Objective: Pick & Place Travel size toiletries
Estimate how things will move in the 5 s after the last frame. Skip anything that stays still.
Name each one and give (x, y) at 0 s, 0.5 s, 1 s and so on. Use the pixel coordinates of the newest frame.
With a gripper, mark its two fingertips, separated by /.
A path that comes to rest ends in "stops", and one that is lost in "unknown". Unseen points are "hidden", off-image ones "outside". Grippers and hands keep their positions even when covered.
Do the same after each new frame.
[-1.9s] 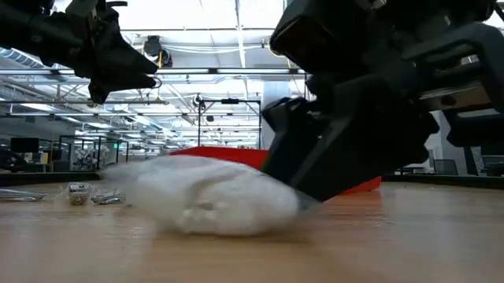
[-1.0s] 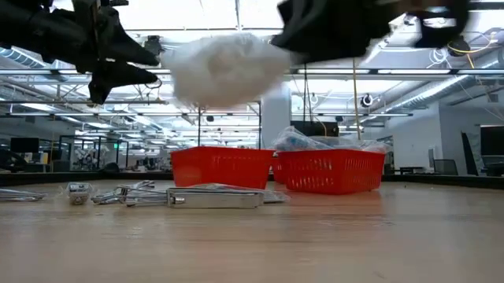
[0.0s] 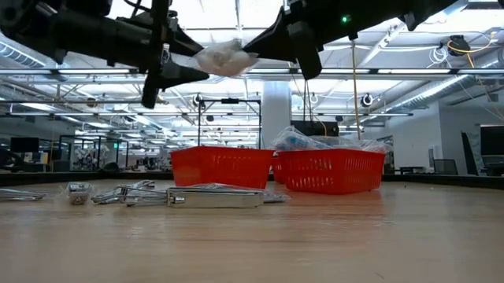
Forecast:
bag of white cotton balls: (225, 60) (221, 57) (227, 58) (232, 58) (232, 55) (231, 51) (228, 51) (225, 64) (227, 91) (232, 129) hidden
robot's left gripper: (212, 72)/(216, 56) (220, 63)/(224, 43) (218, 67)/(225, 32) (222, 60)/(226, 25) (222, 61)/(226, 26) (222, 61)/(226, 26) (224, 47)/(224, 38) (224, 44)/(224, 43) (222, 76)/(222, 76) (242, 110)/(243, 110) (241, 152)/(242, 153)
robot's right gripper: (257, 50)/(257, 50) (259, 56)/(259, 56) (259, 52)/(259, 52) (259, 41)/(259, 41) (258, 33)/(258, 33) (258, 38)/(258, 38) (258, 39)/(258, 39) (266, 44)/(270, 40) (317, 37)/(320, 36) (337, 48)/(341, 48) (343, 45)/(347, 45)

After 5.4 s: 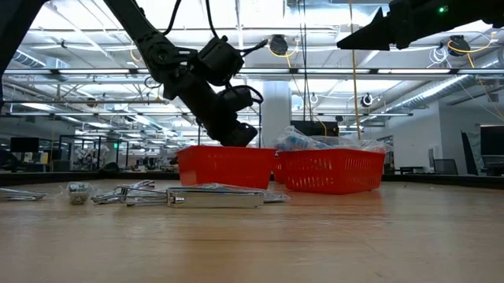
silver nail clipper: (17, 195) (17, 195) (17, 195) (17, 195) (17, 195) (17, 195) (18, 194) (19, 193) (80, 151) (141, 108) (202, 66)
robot's left gripper: (244, 149)/(246, 150) (244, 146)/(249, 148) (235, 112)/(249, 120) (180, 79)/(181, 62) (61, 108)/(48, 94) (6, 181)/outside outside outside (18, 176)/(15, 175) (149, 74)/(149, 73) (205, 70)/(207, 67)

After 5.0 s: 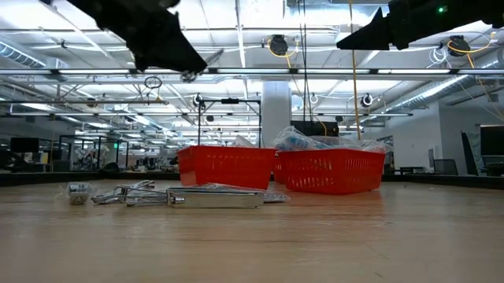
silver nail clipper: (202, 66) (211, 100) (220, 134) (220, 135) (220, 135) hidden hidden hidden hidden hidden hidden
plastic-wrapped nail clipper: (78, 193) (78, 193) (78, 193) (78, 193) (78, 193) (78, 193) (78, 193) (79, 193) (83, 192) (92, 191) (97, 189)
silver nail clipper: (123, 193) (123, 193) (123, 193) (123, 193) (123, 193) (123, 193) (123, 193) (123, 193) (125, 193) (130, 192) (138, 192)
robot's left gripper: (205, 70)/(207, 67) (222, 115)/(225, 114) (224, 138)/(228, 136) (224, 139)/(228, 137) (224, 139)/(227, 137) (220, 141)/(227, 136) (141, 127)/(135, 114) (112, 157)/(93, 157) (96, 202)/(72, 209) (93, 208)/(84, 211) (117, 199)/(113, 202)

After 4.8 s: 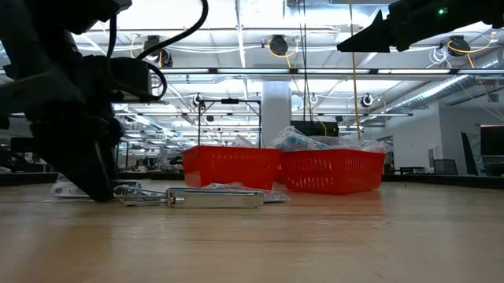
plastic-wrapped nail clipper: (94, 189) (101, 188) (79, 186) (145, 81) (199, 46) (221, 94) (221, 128) stops
silver nail clipper: (134, 192) (143, 191) (151, 191) stops
robot's left gripper: (109, 203)/(100, 207) (113, 201)/(109, 203) (105, 194)/(102, 195) (157, 72)/(158, 69) (220, 15)/(221, 13) (235, 96)/(237, 93) (235, 126)/(237, 124) (233, 128)/(237, 124) (231, 130)/(235, 126) stops

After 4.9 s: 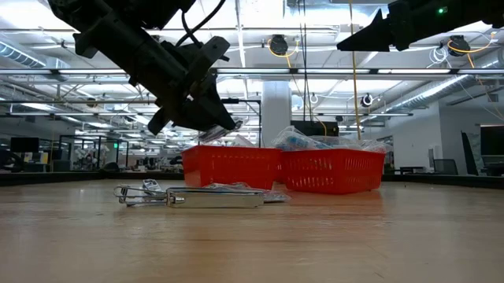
silver nail clipper: (151, 191) (151, 191) (151, 191) (151, 191) (152, 191) (140, 192) (80, 196) (53, 199) stops
robot's left gripper: (231, 131)/(236, 126) (226, 135)/(241, 123) (225, 64)/(224, 36) (159, 128)/(153, 113) (166, 142)/(159, 145) (175, 186)/(167, 192) (133, 210)/(124, 209) (120, 201)/(119, 195) (147, 89)/(150, 79) (17, 178)/(21, 182) (34, 187)/(50, 189)

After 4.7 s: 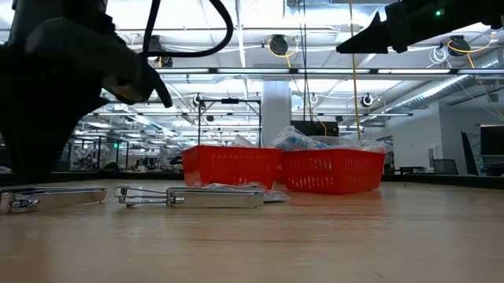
silver nail clipper: (55, 200) (55, 200) (55, 198) (100, 134) (170, 89) (218, 98) (228, 125) (230, 145) hidden hidden hidden
robot's left gripper: (21, 180)/(31, 183) (27, 205)/(44, 210) (22, 215)/(28, 219) (49, 164)/(50, 164) (175, 80)/(177, 79) (220, 104)/(222, 104) (227, 131)/(229, 131) (222, 137)/(230, 136) (258, 103)/(262, 98) (278, 141)/(281, 138) (261, 184)/(266, 185)

